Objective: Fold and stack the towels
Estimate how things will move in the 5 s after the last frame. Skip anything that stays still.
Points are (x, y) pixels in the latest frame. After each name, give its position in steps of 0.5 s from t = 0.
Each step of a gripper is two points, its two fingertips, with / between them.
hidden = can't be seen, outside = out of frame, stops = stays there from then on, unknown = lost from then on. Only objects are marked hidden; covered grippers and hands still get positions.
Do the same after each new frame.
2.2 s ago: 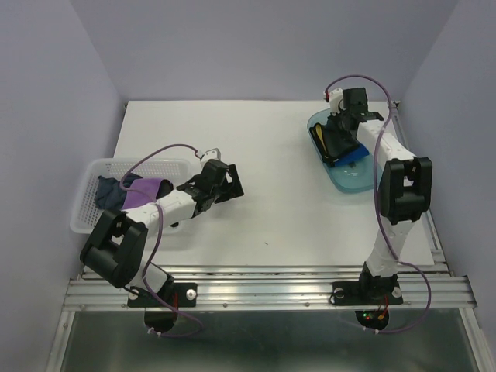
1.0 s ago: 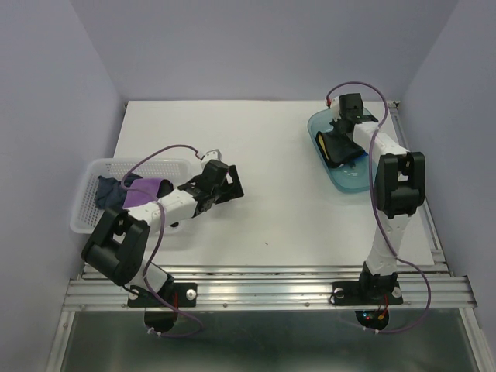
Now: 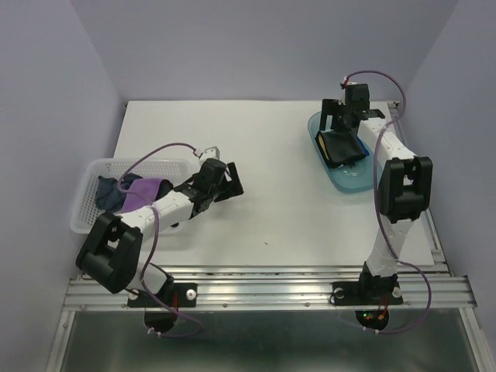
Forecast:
purple and black towel: (150, 201) (150, 201) (150, 201) (152, 202) (153, 197) (148, 168) (144, 140) (200, 153) (257, 194) stops
robot's left gripper: (218, 193)/(241, 187) (213, 187)/(237, 181) (189, 186)/(212, 174) (149, 189)/(168, 170) (147, 187)/(164, 169) (160, 183)/(160, 183) (141, 139)/(141, 139) (231, 126)/(231, 126) (216, 197)/(238, 191) (229, 203)/(251, 199) (230, 203)/(253, 199)
robot's right gripper: (323, 126)/(346, 128) (333, 128)/(355, 131) (336, 127)/(358, 131) (354, 121)/(378, 130) (342, 143)/(362, 152) (342, 141)/(363, 150) (338, 144)/(357, 151) (340, 149)/(359, 155) (320, 165)/(341, 170) (281, 198)/(305, 195) (283, 208)/(298, 206)

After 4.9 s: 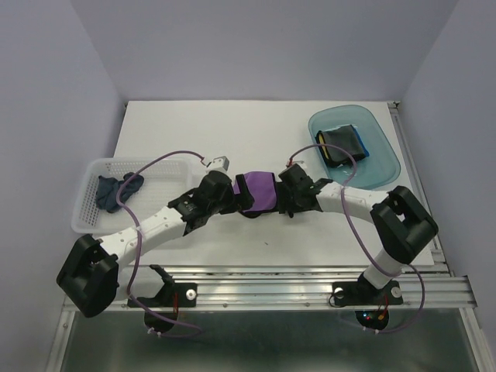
purple and black towel: (257, 194) (257, 194) (257, 194) (257, 194) (257, 194) (257, 194) (257, 194) (255, 194) (254, 189) (252, 185) (256, 159)
robot's left gripper: (230, 203)/(253, 199) (237, 192)/(260, 193) (258, 195)/(280, 199) (260, 197)/(280, 201) (260, 197)/(278, 200) (258, 197)/(268, 198) (260, 184)/(260, 184) (241, 176)/(241, 176) (221, 156)/(221, 156) (216, 159)/(216, 159) (219, 124)/(219, 124)
robot's right gripper: (283, 208)/(301, 206) (285, 210)/(285, 210) (287, 209)/(287, 209) (285, 210)/(285, 210) (284, 210)/(284, 210) (284, 210)/(284, 210) (286, 210)/(286, 210) (288, 194)/(288, 194) (296, 167)/(296, 167) (296, 168)/(296, 168) (298, 122)/(298, 122)

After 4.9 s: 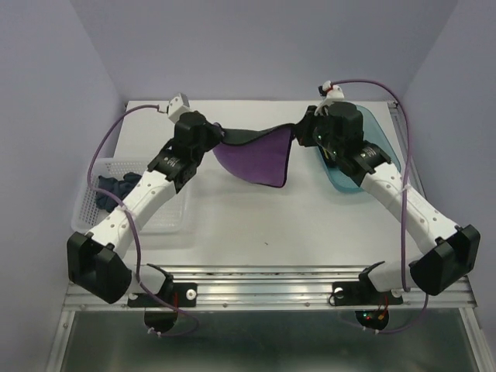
purple and black towel: (255, 154) (261, 177) (265, 189) (269, 196) (272, 204) stops
robot's left gripper: (218, 129)/(218, 129) (224, 200)/(235, 194) (230, 203)/(251, 195) (242, 208)/(264, 204) (242, 232)/(264, 229) (233, 174)/(258, 175) (229, 166)/(248, 171) (230, 172)/(241, 174) (237, 174)/(237, 174) stops
robot's right gripper: (293, 127)/(293, 127) (307, 181)/(307, 181) (296, 200)/(318, 202) (281, 198)/(302, 202) (290, 222)/(309, 226) (287, 191)/(308, 193) (286, 200)/(306, 200) (286, 202)/(307, 202) (286, 201)/(307, 201) (282, 165)/(306, 163) (290, 171)/(309, 163)

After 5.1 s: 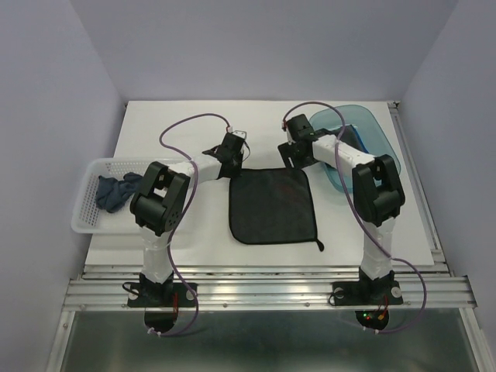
purple and black towel: (273, 206) (273, 206) (272, 204) (272, 204) (272, 208) (273, 213) (274, 217) stops
robot's left gripper: (234, 174)/(234, 174) (234, 174)/(234, 174) (233, 173)/(233, 173) (231, 165)/(231, 165) (230, 191)/(230, 191) (234, 206)/(234, 206) (236, 216)/(236, 216) (236, 220)/(236, 220) (224, 222)/(246, 221) (220, 228)/(243, 224) (228, 227)/(239, 225)
robot's right gripper: (292, 171)/(308, 164) (296, 172)/(303, 169) (297, 170)/(297, 170) (296, 158)/(296, 158) (297, 182)/(297, 182) (301, 200)/(301, 200) (303, 206)/(303, 206) (304, 214)/(305, 214) (297, 219)/(313, 218) (296, 210)/(318, 211) (308, 216)/(323, 218)

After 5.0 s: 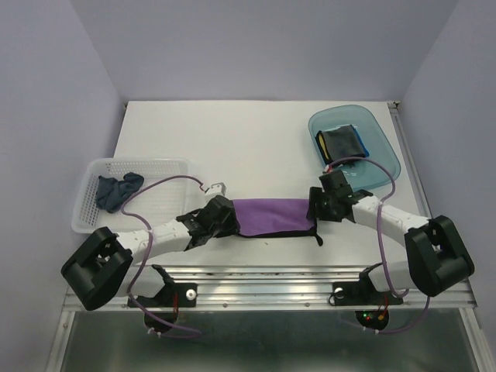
purple and black towel: (274, 218) (274, 217) (273, 215) (270, 215) (262, 216) (257, 216) stops
robot's left gripper: (228, 227)/(239, 225) (233, 227)/(235, 226) (227, 226)/(241, 223) (225, 220)/(233, 219) (235, 218)/(235, 218) (237, 218)/(237, 218) (237, 219)/(237, 219) (235, 220)/(237, 219) (226, 217)/(240, 213) (226, 221)/(238, 218) (231, 223)/(236, 221)
robot's right gripper: (308, 216)/(323, 218) (314, 211)/(314, 211) (313, 209)/(313, 209) (307, 204)/(307, 204) (274, 205)/(274, 205) (246, 209)/(246, 209) (239, 208)/(239, 208) (236, 210)/(236, 210) (231, 207)/(241, 207) (237, 198)/(244, 198) (261, 224)/(265, 224)

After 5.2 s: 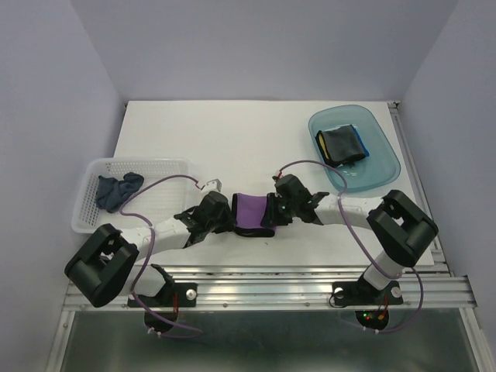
purple and black towel: (254, 215) (254, 215) (254, 215) (254, 215) (254, 215) (259, 212) (280, 191) (305, 152) (319, 146) (328, 145) (334, 143)
robot's left gripper: (231, 222)/(236, 221) (227, 221)/(243, 218) (218, 204)/(240, 200) (210, 206)/(233, 201) (209, 206)/(232, 201) (208, 206)/(231, 201) (206, 206)/(230, 201) (204, 205)/(228, 200) stops
robot's right gripper: (261, 224)/(265, 224) (249, 198)/(268, 188) (264, 193)/(288, 190) (265, 207)/(284, 207) (263, 212)/(275, 211) (271, 212)/(271, 212) (291, 181)/(291, 181) (313, 143)/(313, 143) (329, 135)/(329, 135) (341, 138)/(341, 138) (346, 137)/(346, 137)

